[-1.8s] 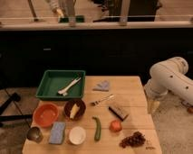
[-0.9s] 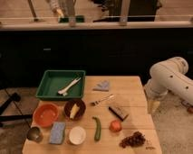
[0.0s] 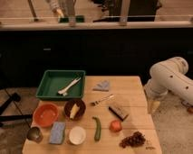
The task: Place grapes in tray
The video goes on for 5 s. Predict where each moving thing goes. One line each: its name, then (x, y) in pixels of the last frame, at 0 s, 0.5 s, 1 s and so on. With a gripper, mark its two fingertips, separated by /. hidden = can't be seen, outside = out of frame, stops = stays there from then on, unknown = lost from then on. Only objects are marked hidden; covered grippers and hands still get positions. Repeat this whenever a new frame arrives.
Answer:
robot's right gripper: (149, 112)/(143, 91) (149, 112)/(143, 91) (149, 112)/(143, 91) (148, 116)/(142, 95) (148, 128)/(143, 103) (142, 134)/(138, 110) (142, 134)/(138, 110) (143, 143)/(138, 118) (141, 148)/(135, 124) (139, 148)/(132, 124) (139, 148)/(132, 124)

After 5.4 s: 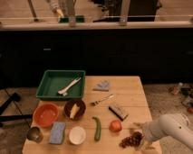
bunch of dark red grapes: (132, 140) (131, 139) (132, 137) (133, 134) (127, 125) (121, 116) (116, 109) (114, 101) (112, 92) (110, 85) (103, 84)
robot's right gripper: (139, 148)/(133, 124) (136, 144)/(132, 128) (135, 138)/(134, 135) (136, 133)/(135, 132) (132, 125)/(132, 124) (123, 111)/(122, 110) (120, 107)/(119, 106) (119, 107)/(119, 106) (116, 95)/(116, 93) (114, 84)/(114, 83) (104, 83)/(104, 82)

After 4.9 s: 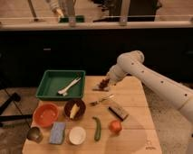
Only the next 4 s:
bunch of dark red grapes: (104, 84) (98, 84) (93, 84) (87, 84) (82, 83) (77, 83) (71, 84) (71, 85) (71, 87)
robot's right gripper: (107, 83)/(107, 82) (95, 82)/(94, 81) (95, 82)/(94, 81) (93, 82)/(92, 81) (84, 81)/(84, 80) (78, 81)/(77, 80) (73, 82)/(73, 81) (73, 84)/(72, 83) (73, 86)/(71, 83)

